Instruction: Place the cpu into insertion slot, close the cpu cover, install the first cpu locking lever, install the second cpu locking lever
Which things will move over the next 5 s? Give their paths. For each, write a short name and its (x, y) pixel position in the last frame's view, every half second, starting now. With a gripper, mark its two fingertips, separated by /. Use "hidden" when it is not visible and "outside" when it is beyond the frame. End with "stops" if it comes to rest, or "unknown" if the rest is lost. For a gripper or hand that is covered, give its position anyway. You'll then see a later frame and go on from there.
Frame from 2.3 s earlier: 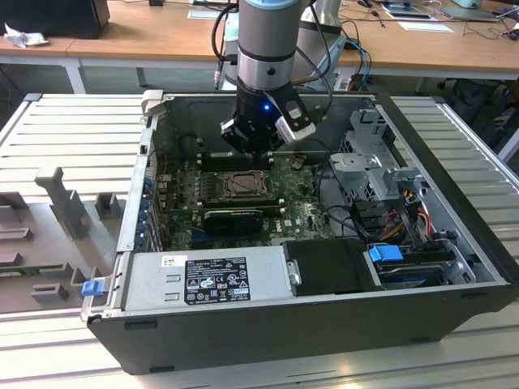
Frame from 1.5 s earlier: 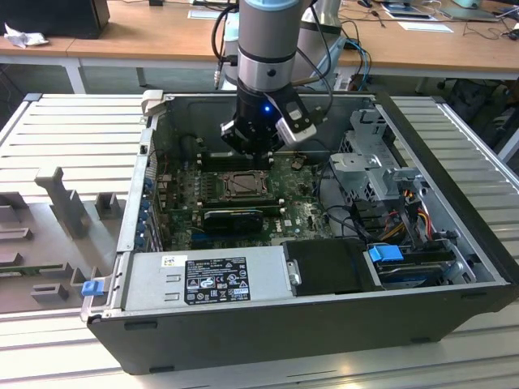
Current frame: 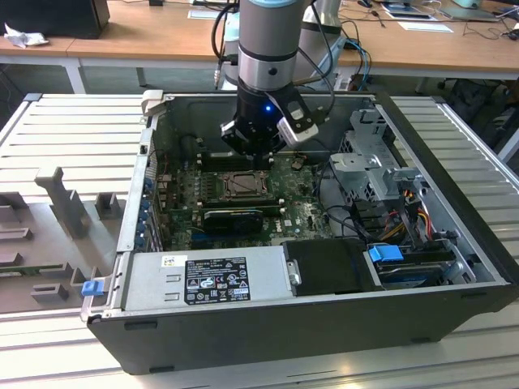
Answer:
gripper: (256, 168)/(256, 168) (257, 170)/(256, 170) (257, 172)/(257, 172) (256, 175)/(256, 175) (256, 175)/(255, 175) (256, 180)/(255, 180) (256, 184)/(256, 184) (255, 187)/(255, 187) (251, 189)/(251, 189) (241, 190)/(241, 190) (239, 194)/(239, 194)

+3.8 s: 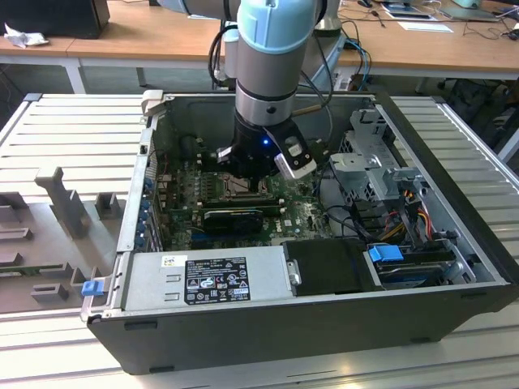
gripper: (253, 188)/(253, 188) (244, 190)/(243, 190) (240, 192)/(239, 192) (234, 195)/(234, 195) (232, 194)/(232, 194) (229, 195)/(229, 195) (227, 196)/(227, 196) stops

